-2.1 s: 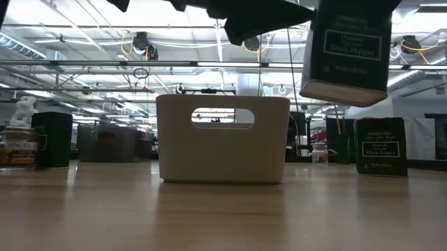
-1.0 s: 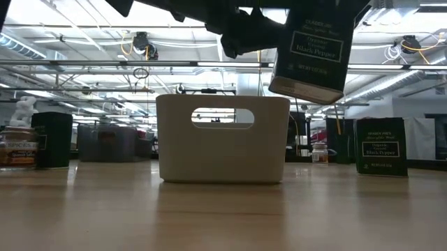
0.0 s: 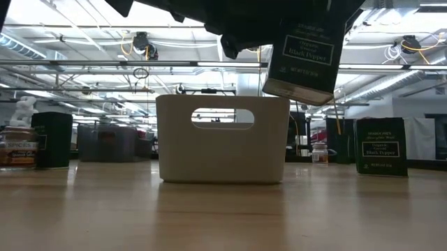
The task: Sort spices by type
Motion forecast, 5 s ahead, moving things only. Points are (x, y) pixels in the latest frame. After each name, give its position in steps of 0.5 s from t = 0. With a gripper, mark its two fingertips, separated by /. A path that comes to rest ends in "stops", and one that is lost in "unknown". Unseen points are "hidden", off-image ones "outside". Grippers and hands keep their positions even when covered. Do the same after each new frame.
dark green black pepper tin: (307, 46) (309, 47) (321, 18) (275, 1) (244, 27) (229, 59) (225, 96) (225, 120) hidden hidden hidden
robot's left gripper: (306, 32)/(314, 10) (307, 30)/(313, 13) outside outside outside (222, 47)/(222, 44) (223, 92)/(224, 91) (227, 111)/(228, 110) (220, 118)/(221, 117) (218, 129)/(219, 130) (218, 129)/(220, 131)
robot's right gripper: (327, 34)/(319, 48) (327, 30)/(314, 54) outside/(340, 30) outside (336, 3)/(325, 15) (314, 1)/(304, 11) (296, 42)/(292, 42) (291, 69)/(289, 65) (287, 65)/(284, 63) stops

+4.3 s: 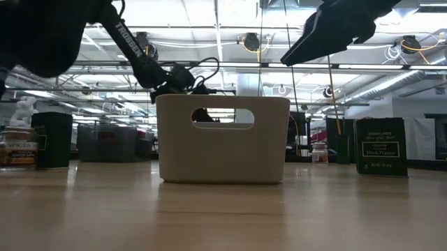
robot's left gripper: (219, 127)/(220, 127) (218, 129)/(219, 130) (217, 130)/(220, 132) (224, 107)/(227, 109) (233, 72)/(234, 70) (244, 50)/(243, 43) (250, 25)/(242, 8) outside outside outside (203, 3)/outside
robot's right gripper: (286, 63)/(283, 61) (286, 63)/(283, 61) (286, 64)/(283, 62) (287, 64)/(284, 62) (287, 65)/(284, 63) (287, 64)/(284, 63) (281, 56)/(279, 55) (281, 56)/(280, 56) (283, 60)/(282, 60) (285, 63)/(284, 62) (299, 80)/(298, 79)

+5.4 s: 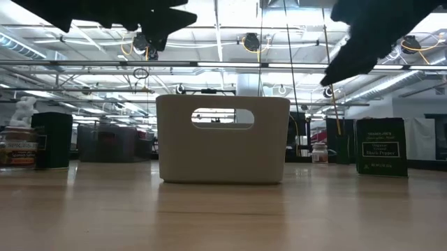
dark green black pepper tin: hidden hidden hidden hidden hidden hidden hidden hidden (357, 102) (328, 68) (324, 64)
robot's left gripper: (197, 16)/outside (193, 15)/outside (193, 14)/outside (193, 13)/outside (193, 13)/outside (194, 13)/outside (194, 13)/outside (194, 13)/outside outside outside (296, 18)/(301, 9)
robot's right gripper: (327, 73)/(324, 82) (373, 82)/(365, 97) (390, 106)/(381, 112) (392, 117)/(389, 118) (392, 123)/(388, 123) (387, 129)/(382, 127) (391, 146)/(388, 144) (391, 139)/(388, 138) (364, 92)/(362, 93) (334, 61)/(331, 65) (336, 63)/(332, 67)

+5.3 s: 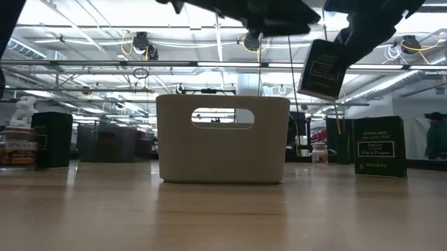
dark green black pepper tin: (323, 70) (315, 65) (309, 62) (309, 63) (309, 63) (298, 54) (268, 80) (236, 108) hidden hidden hidden
robot's left gripper: (311, 31)/(321, 21) (313, 40)/(325, 32) (312, 44)/(323, 37) (313, 44)/(321, 38) (314, 44)/(319, 40) (302, 39)/(306, 35) (252, 62)/(252, 60) (231, 105)/(231, 103) (227, 122)/(227, 122) (225, 127)/(225, 127) (220, 131)/(221, 132)
robot's right gripper: (335, 71)/(331, 74) (329, 68)/(325, 72) (321, 61)/(318, 66) (321, 62)/(318, 66) (323, 62)/(318, 67) (336, 54)/(328, 62) (343, 60)/(335, 67) (341, 70)/(334, 75) stops

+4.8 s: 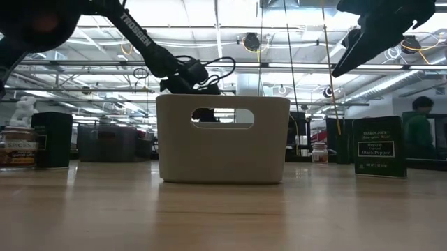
robot's left gripper: (221, 130)/(222, 131) (221, 131)/(222, 132) (221, 131)/(222, 133) (222, 131)/(223, 133) (221, 132)/(222, 135) (221, 131)/(222, 134) (220, 126)/(222, 130) (221, 126)/(222, 130) (220, 125)/(222, 131) (219, 127)/(218, 136) (224, 113)/(223, 121)

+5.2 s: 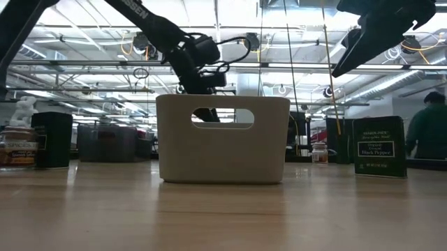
robot's left gripper: (218, 121)/(215, 127) (213, 128)/(213, 129) (208, 139)/(207, 139) (204, 138)/(204, 138) (206, 134)/(206, 135) (216, 125)/(216, 125) (210, 50)/(210, 50) (126, 31)/(125, 30) (101, 40)/(98, 37) (82, 74)/(64, 61) (79, 99)/(55, 91)
robot's right gripper: (341, 70)/(334, 75) (341, 70)/(334, 75) (341, 70)/(334, 75) (341, 70)/(334, 75) (341, 70)/(334, 75) (341, 70)/(334, 75) (340, 69)/(335, 75) (320, 49)/(316, 60) (310, 54)/(305, 62) (318, 64)/(313, 71) (316, 60)/(311, 69)

